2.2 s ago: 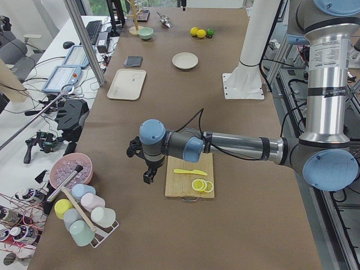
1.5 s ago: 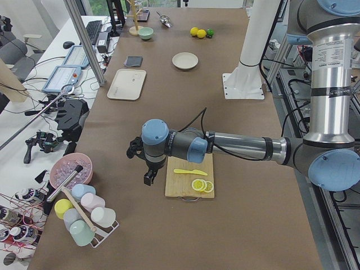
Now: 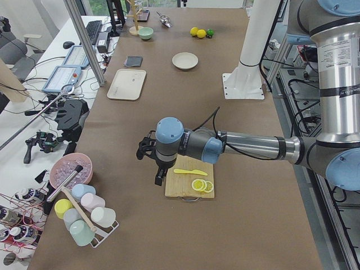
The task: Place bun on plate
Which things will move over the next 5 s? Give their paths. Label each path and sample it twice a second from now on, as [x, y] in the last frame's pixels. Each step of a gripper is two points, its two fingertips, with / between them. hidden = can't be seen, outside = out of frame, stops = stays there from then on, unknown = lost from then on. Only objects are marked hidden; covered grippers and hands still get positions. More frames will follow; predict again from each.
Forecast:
pale bun: hidden [187, 147] [187, 147] [187, 147] [187, 147] [187, 147] [187, 147] [187, 147] [187, 146] [187, 145] [184, 132]
round cream plate: [185, 60] [185, 60] [185, 60] [185, 60] [185, 60] [184, 61] [183, 63] [182, 66] [183, 71] [184, 76] [185, 78]
left gripper: [159, 186]/[161, 182] [161, 166]/[163, 162] [166, 154]/[168, 150] [170, 151]/[172, 147] [174, 149]/[174, 145] [178, 150]/[178, 146] [183, 152]/[183, 148] [187, 154]/[187, 149] [188, 152]/[188, 147] [188, 150]/[188, 145] [186, 136]/[186, 132]
right gripper: [185, 7]/[185, 7] [183, 15]/[183, 14] [182, 25]/[182, 23] [183, 37]/[183, 36] [185, 50]/[185, 48] [185, 55]/[185, 54] [183, 56]/[183, 55] [181, 58]/[181, 57] [183, 63]/[183, 62] [184, 68]/[184, 66] [183, 66]/[183, 65]

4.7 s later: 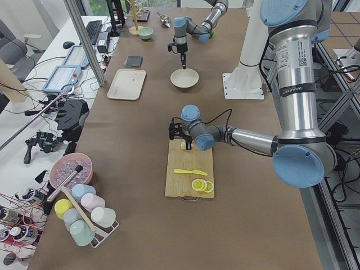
pale bun: [187, 145] [183, 125] [179, 106] [181, 92] [186, 85] [191, 78] stops
left gripper: [188, 150]/[188, 145] [185, 129]/[184, 125] [182, 109]/[180, 105] [183, 96]/[181, 92] [188, 88]/[187, 85] [192, 82]/[193, 79] [189, 82]/[191, 80] [179, 89]/[181, 86] [167, 98]/[167, 96] [156, 131]/[158, 129] [146, 172]/[151, 170]
right gripper: [184, 69]/[184, 68] [182, 64]/[182, 63] [179, 60]/[179, 58] [178, 54]/[178, 52] [178, 47]/[178, 46] [178, 41]/[178, 40] [176, 35]/[176, 34] [175, 29]/[175, 28] [175, 23]/[175, 22] [174, 18]/[174, 17] [174, 12]/[174, 12]

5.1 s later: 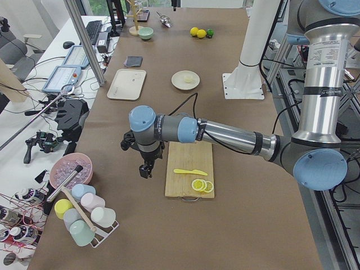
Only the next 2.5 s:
left gripper: [145, 178]/[150, 177] [146, 183]/[151, 181] [147, 187]/[152, 185] [148, 189]/[153, 187] [147, 185]/[152, 183] [146, 183]/[151, 181]

